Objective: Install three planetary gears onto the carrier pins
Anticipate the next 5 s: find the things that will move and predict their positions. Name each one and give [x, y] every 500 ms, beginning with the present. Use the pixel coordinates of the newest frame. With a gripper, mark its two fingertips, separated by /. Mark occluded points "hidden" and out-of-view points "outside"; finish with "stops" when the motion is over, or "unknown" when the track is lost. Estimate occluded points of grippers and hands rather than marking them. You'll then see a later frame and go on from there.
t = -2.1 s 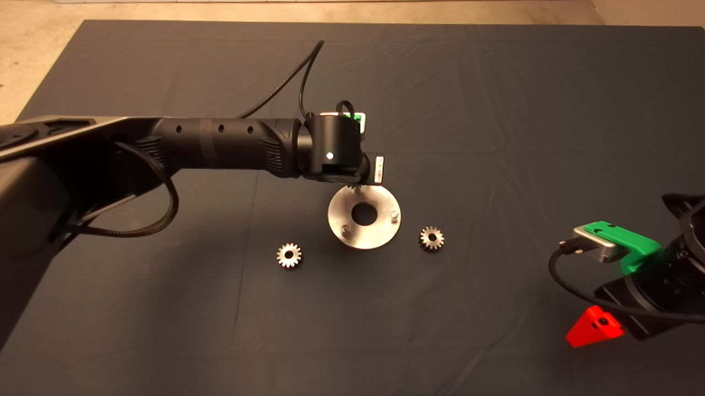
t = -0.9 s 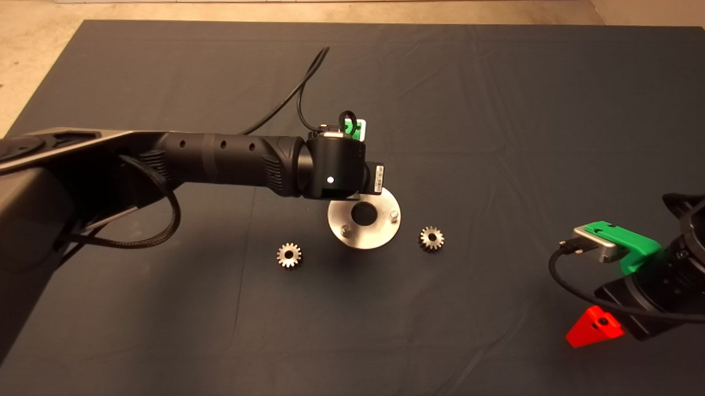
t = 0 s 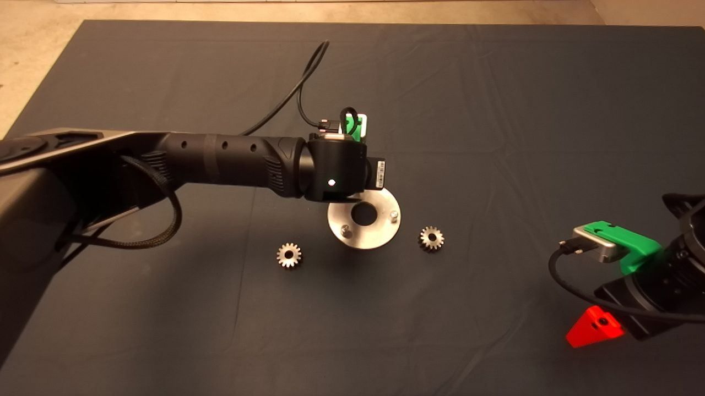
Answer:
robot's left gripper: [347, 169]/[362, 170] [348, 172]/[363, 172] [351, 173]/[366, 173] [354, 174]/[368, 174] [350, 173]/[365, 173] [349, 174]/[363, 174] [349, 175]/[363, 175] [348, 175]/[364, 175] [348, 175]/[366, 176] [350, 175]/[372, 176] [325, 160]/[355, 163]

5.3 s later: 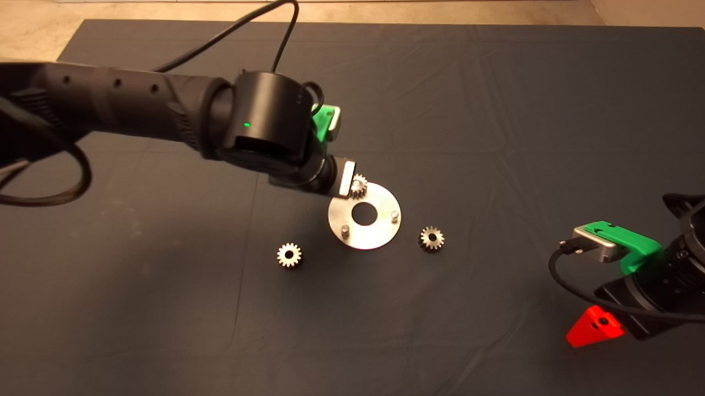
robot's left gripper: [299, 189]/[335, 194] [253, 209]/[297, 212] [240, 218]/[285, 216] [237, 228]/[287, 223] [235, 234]/[291, 228] [248, 245]/[304, 241] [254, 262]/[308, 257] [264, 256]/[317, 254] [268, 262]/[319, 260] [268, 258]/[317, 255] [270, 256]/[313, 253]

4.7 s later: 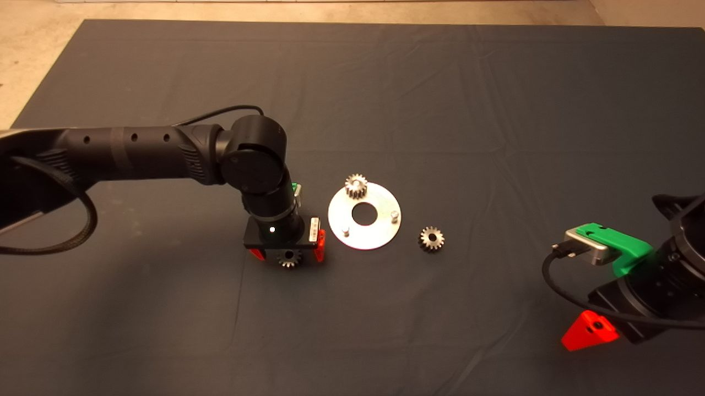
robot's left gripper: [268, 256]/[315, 253] [271, 254]/[312, 252] [275, 258]/[310, 255] [280, 255]/[311, 253] [282, 255]/[311, 253] [283, 256]/[311, 255] [285, 258]/[309, 256] [286, 263]/[310, 261] [286, 259]/[310, 258] stops

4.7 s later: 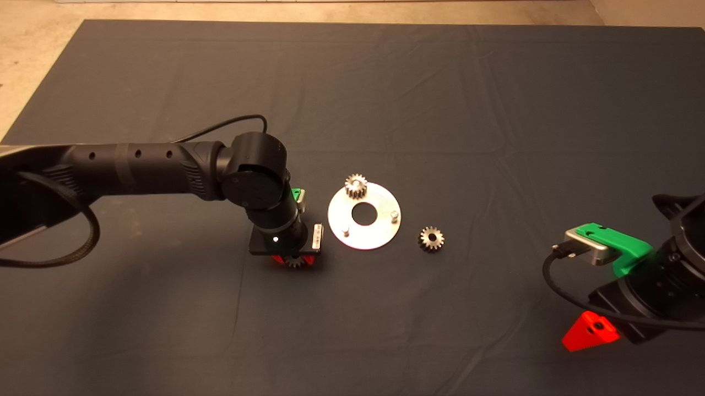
small steel gear: [295, 257] [295, 257] [290, 244] [293, 230] [320, 216] [327, 219] [336, 224] [338, 224] [341, 227] stops
robot's left gripper: [288, 257]/[307, 256] [289, 257]/[306, 256] [287, 241]/[303, 241] [295, 228]/[312, 228] [315, 215]/[332, 216] [320, 219]/[337, 220] [326, 221]/[344, 223] [330, 222]/[347, 224] [334, 224]/[351, 226] [336, 233]/[353, 235] [336, 232]/[353, 234]

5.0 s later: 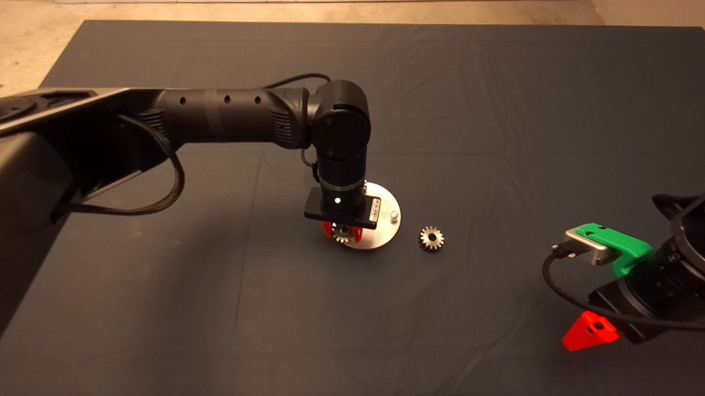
small steel gear: [343, 232] [343, 232] [341, 226] [340, 216] [339, 213] [340, 217] stops
robot's left gripper: [336, 232]/[353, 234] [335, 231]/[351, 234] [334, 230]/[351, 232] [333, 216]/[350, 218] [333, 213]/[349, 215] [333, 218]/[350, 220] stops

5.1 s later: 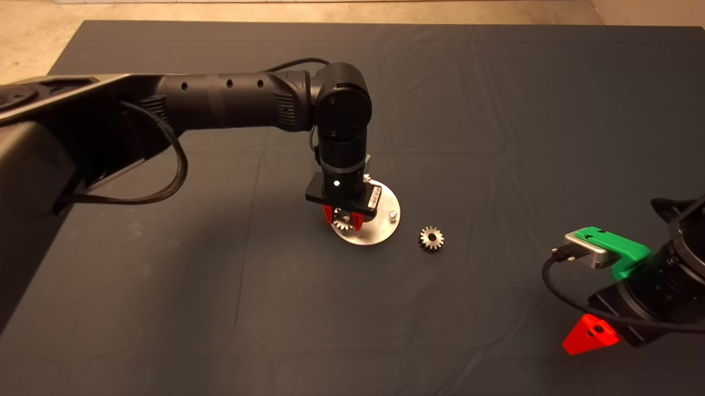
robot's left gripper: [336, 220]/[352, 223] [335, 221]/[351, 224] [330, 222]/[346, 225] [332, 221]/[348, 224] [331, 221]/[351, 225] [304, 221]/[334, 227] [197, 278]/[241, 282] [131, 323]/[189, 323] [113, 334]/[173, 330] [109, 340]/[170, 336] [107, 345]/[169, 341]
robot's right gripper: [566, 346]/[619, 322] [566, 346]/[619, 322] [566, 346]/[619, 322] [566, 346]/[619, 322] [566, 346]/[619, 322] [566, 346]/[619, 322] [528, 308]/[564, 274] [492, 269]/[513, 233] [459, 268]/[467, 224] [443, 261]/[445, 215] [436, 261]/[437, 215]

